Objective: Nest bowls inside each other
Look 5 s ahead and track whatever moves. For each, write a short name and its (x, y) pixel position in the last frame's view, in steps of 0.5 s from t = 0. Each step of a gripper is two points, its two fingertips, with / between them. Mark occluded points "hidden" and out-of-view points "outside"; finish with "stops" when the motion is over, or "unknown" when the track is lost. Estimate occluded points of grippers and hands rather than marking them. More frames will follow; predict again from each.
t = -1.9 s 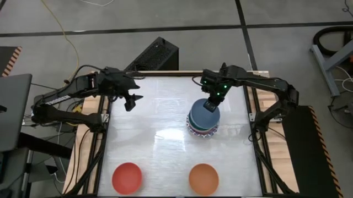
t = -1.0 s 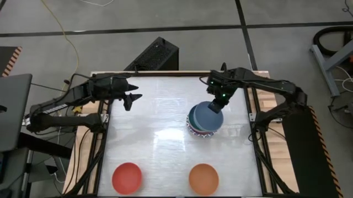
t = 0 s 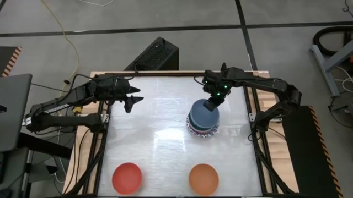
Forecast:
red bowl: (127, 178) (127, 178) (127, 178) (127, 178) (127, 178) (127, 178) (127, 178) (127, 178) (127, 178) (127, 178) (128, 171)
robot's left gripper: (141, 90)/(143, 97) (141, 93)/(144, 98) (140, 93)/(143, 98) (140, 93)/(143, 98) (140, 93)/(143, 98) (141, 92)/(143, 97) (142, 93)/(144, 98) (139, 122)/(139, 128) (131, 152)/(128, 159) (128, 159)/(127, 168) (126, 166)/(126, 168)
robot's right gripper: (211, 108)/(211, 108) (211, 109)/(211, 109) (210, 109)/(210, 109) (209, 111)/(212, 108) (210, 111)/(214, 107) (207, 100)/(209, 96) (208, 115)/(210, 110) (209, 116)/(211, 111) stops

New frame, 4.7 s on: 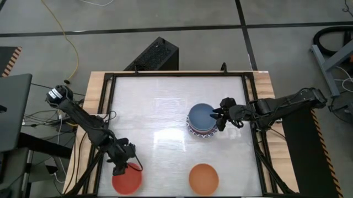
red bowl: (127, 178) (129, 167) (133, 150) (145, 114) (157, 83) (166, 74) (168, 69) (169, 67) (171, 68) (176, 75) (181, 80)
robot's left gripper: (129, 160)/(128, 169) (126, 167)/(126, 167) (131, 142)/(131, 142) (145, 102)/(145, 102) (147, 72)/(147, 72) (155, 66)/(155, 66) (155, 60)/(155, 60) (156, 59)/(156, 59) (159, 61)/(159, 61) (164, 66)/(166, 67) (166, 71)/(173, 78)
robot's right gripper: (210, 115)/(213, 111) (210, 116)/(213, 112) (208, 108)/(210, 105) (206, 94)/(208, 90) (207, 83)/(210, 78) (202, 72)/(207, 68) (188, 75)/(193, 70) (182, 74)/(188, 70) (182, 72)/(187, 68) (188, 70)/(188, 69) (192, 75)/(192, 75)

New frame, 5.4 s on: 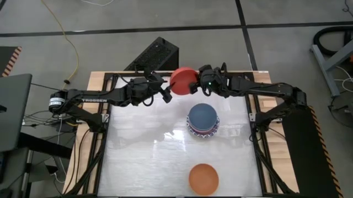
red bowl: (184, 81) (194, 89) (205, 103) (204, 113) stops
robot's left gripper: (167, 72)/(174, 81) (167, 73)/(174, 83) (159, 79)/(162, 89) (155, 84)/(158, 93) (154, 86)/(157, 95) (154, 86)/(157, 95) (154, 86)/(157, 95) (153, 87)/(156, 96) stops
robot's right gripper: (195, 74)/(195, 74) (203, 84)/(203, 84) (211, 99)/(211, 99) (211, 108)/(211, 108) (212, 109)/(212, 109) (211, 108)/(212, 108) (211, 108)/(212, 107) (210, 109)/(213, 106) (209, 109)/(213, 105) (212, 106)/(216, 102) (213, 101)/(215, 99)

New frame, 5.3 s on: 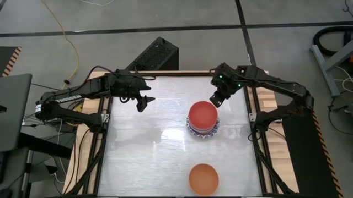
robot's right gripper: (212, 101)/(212, 100) (206, 101)/(206, 101) (209, 106)/(209, 106) (209, 107)/(209, 107) (208, 105)/(208, 104) (218, 123)/(218, 122) (219, 141)/(220, 140) (216, 156)/(217, 153) (213, 165)/(216, 160) (210, 168)/(213, 163) (212, 169)/(214, 165)

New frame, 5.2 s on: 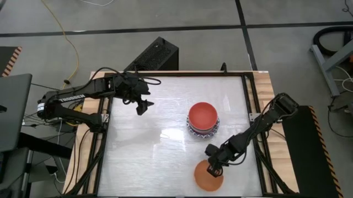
orange bowl: (208, 175) (212, 167) (211, 137) (206, 113) (207, 110) (207, 111) (207, 112) (205, 113) (203, 114) (202, 117) (202, 117)
robot's right gripper: (213, 168)/(213, 167) (217, 160)/(217, 160) (215, 131)/(216, 131) (213, 107)/(213, 107) (213, 104)/(214, 104) (214, 105)/(214, 105) (214, 106)/(214, 105) (213, 107)/(216, 105) (209, 104)/(212, 102) (209, 110)/(212, 108) (210, 114)/(214, 111)

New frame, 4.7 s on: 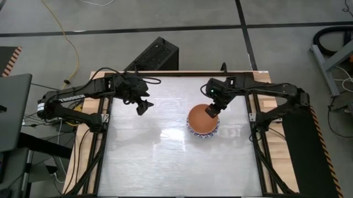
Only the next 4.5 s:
robot's left gripper: (150, 96)/(154, 104) (150, 96)/(154, 104) (150, 96)/(153, 105) (152, 94)/(156, 103) (160, 84)/(164, 90) (155, 75)/(161, 79) (149, 66)/(154, 74) (132, 73)/(137, 80) (130, 82)/(133, 88) (135, 91)/(139, 97)
robot's right gripper: (210, 113)/(213, 111) (210, 113)/(214, 109) (214, 108)/(219, 104) (204, 106)/(206, 101) (207, 92)/(207, 86) (219, 81)/(219, 75) (240, 72)/(240, 67) (256, 78)/(256, 73) (252, 88)/(252, 82) (235, 96)/(234, 90)

